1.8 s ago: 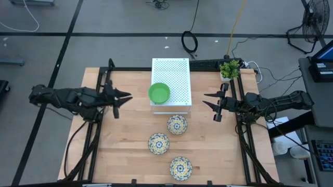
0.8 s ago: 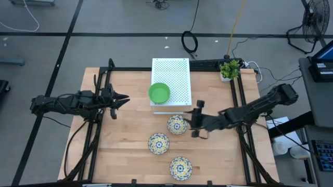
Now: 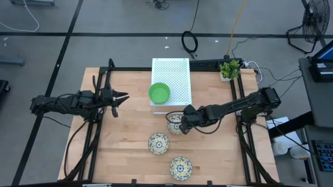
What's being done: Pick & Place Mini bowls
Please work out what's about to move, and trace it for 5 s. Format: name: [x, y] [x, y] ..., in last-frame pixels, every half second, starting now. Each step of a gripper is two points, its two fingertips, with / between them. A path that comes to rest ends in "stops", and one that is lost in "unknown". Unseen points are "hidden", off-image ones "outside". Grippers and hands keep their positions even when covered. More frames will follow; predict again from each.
blue and yellow patterned bowl: [177, 125] [178, 125] [178, 125] [178, 126] [178, 128] [177, 129] [177, 131] [177, 131] [179, 125] [182, 114] [184, 100]
robot's right gripper: [185, 121]/[188, 118] [186, 123]/[189, 120] [184, 123]/[187, 121] [184, 121]/[185, 120] [182, 121]/[183, 120] [180, 120]/[180, 120] [180, 120]/[180, 120] [179, 123]/[179, 123] [183, 117]/[183, 117] [187, 98]/[187, 98] [191, 85]/[191, 85]

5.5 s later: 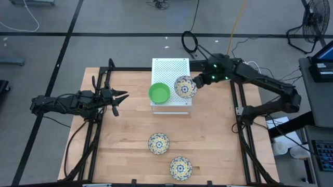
blue and yellow patterned bowl: [186, 87] [184, 88] [185, 90] stops
robot's right gripper: [193, 79]/[193, 79] [191, 80]/[191, 80] [191, 81]/[191, 81] [191, 82]/[191, 82] [192, 82]/[192, 82] [190, 85]/[190, 85] [190, 85]/[190, 84] [189, 84]/[190, 84] [186, 83]/[189, 82] [183, 80]/[186, 78] [191, 98]/[191, 96]

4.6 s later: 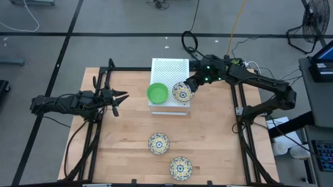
robot's right gripper: [184, 81]/[186, 79] [193, 102]/[193, 101] [195, 96]/[195, 96] [194, 92]/[194, 92] [191, 93]/[191, 93] [192, 100]/[192, 100] [191, 120]/[191, 120] [182, 145]/[182, 145] [182, 165]/[182, 158] [183, 161]/[183, 154] [184, 161]/[184, 155]

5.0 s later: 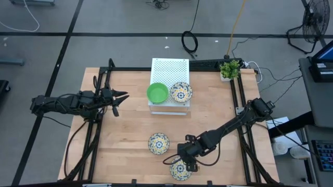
blue and yellow patterned bowl: [181, 168] [181, 168] [181, 168] [181, 168] [184, 169] [186, 160] [188, 150] [193, 142] [200, 135] [206, 128] [209, 121]
robot's right gripper: [184, 161]/[184, 155] [185, 163]/[185, 157] [185, 163]/[185, 157] [185, 161]/[185, 157] [184, 157]/[184, 156] [187, 150]/[187, 150] [189, 142]/[189, 141] [201, 130]/[201, 130] [207, 123]/[207, 123] [212, 120]/[212, 120] [219, 115]/[219, 115]

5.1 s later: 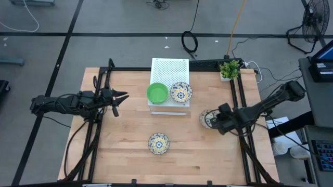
blue and yellow patterned bowl: [210, 119] [206, 116] [204, 112] [203, 111] [203, 109] [202, 108] [197, 104] [192, 99] [187, 91] [182, 84] [184, 86]
robot's right gripper: [218, 114]/[218, 114] [214, 110]/[214, 110] [212, 106]/[212, 106] [214, 101]/[214, 101] [212, 99]/[212, 99] [210, 99]/[210, 99] [206, 98]/[206, 98] [202, 89]/[202, 89] [193, 78]/[193, 78] [188, 74]/[188, 74] [190, 76]/[190, 76]

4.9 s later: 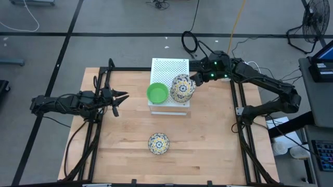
robot's left gripper: [128, 93]/[129, 95] [128, 93]/[129, 95] [128, 93]/[129, 95] [128, 93]/[129, 95] [128, 93]/[129, 95] [128, 93]/[129, 95] [128, 93]/[129, 95] [128, 93]/[129, 95] [128, 93]/[129, 95] [128, 92]/[129, 95] [132, 112]/[131, 115]
robot's right gripper: [190, 76]/[190, 76] [190, 78]/[190, 78] [189, 78]/[189, 78] [189, 78]/[189, 78] [189, 78]/[189, 78] [188, 80]/[188, 80] [189, 82]/[189, 82] [187, 81]/[187, 81] [186, 80]/[187, 80] [181, 75]/[182, 73] [176, 102]/[176, 96]

